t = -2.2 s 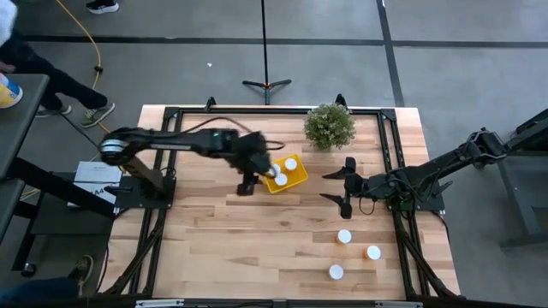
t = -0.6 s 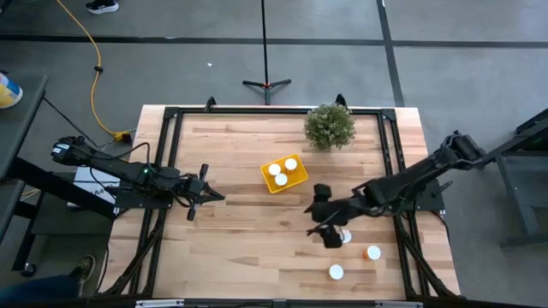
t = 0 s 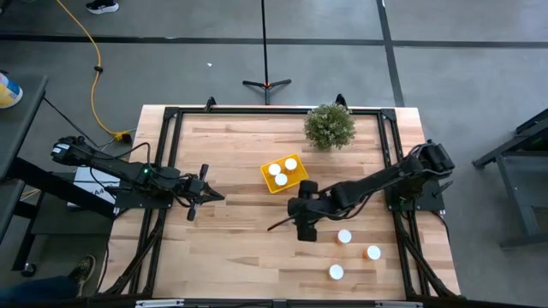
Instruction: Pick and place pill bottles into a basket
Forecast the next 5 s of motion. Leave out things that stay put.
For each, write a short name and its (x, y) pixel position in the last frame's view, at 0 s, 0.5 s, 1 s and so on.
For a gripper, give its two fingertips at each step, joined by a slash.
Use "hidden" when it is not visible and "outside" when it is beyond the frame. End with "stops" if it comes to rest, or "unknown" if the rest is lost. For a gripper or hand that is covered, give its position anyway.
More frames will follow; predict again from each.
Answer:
robot's right gripper: (293, 223)/(294, 205) (329, 236)/(333, 217) (336, 239)/(342, 220) (338, 240)/(343, 222) (339, 242)/(345, 223) (340, 242)/(346, 223) (341, 242)/(346, 223) (342, 243)/(347, 225) (343, 242)/(347, 225) stops

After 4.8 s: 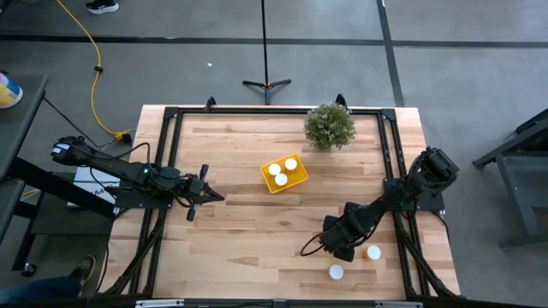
robot's right gripper: (344, 240)/(347, 228) (342, 239)/(344, 228) (339, 239)/(342, 228) (336, 241)/(339, 226) (336, 239)/(339, 228) (333, 235)/(335, 224) (311, 219)/(312, 208) (294, 191)/(294, 181) (290, 180)/(289, 170) stops

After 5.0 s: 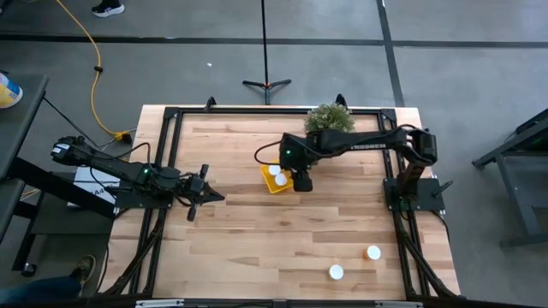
robot's right gripper: (290, 177)/(289, 168) (294, 176)/(294, 167) (297, 178)/(296, 168) (297, 178)/(297, 168) (298, 179)/(298, 167) (302, 177)/(301, 164) (283, 169)/(282, 155) (286, 168)/(283, 155) (287, 164)/(285, 160) (288, 168)/(285, 162) (286, 171)/(282, 162)

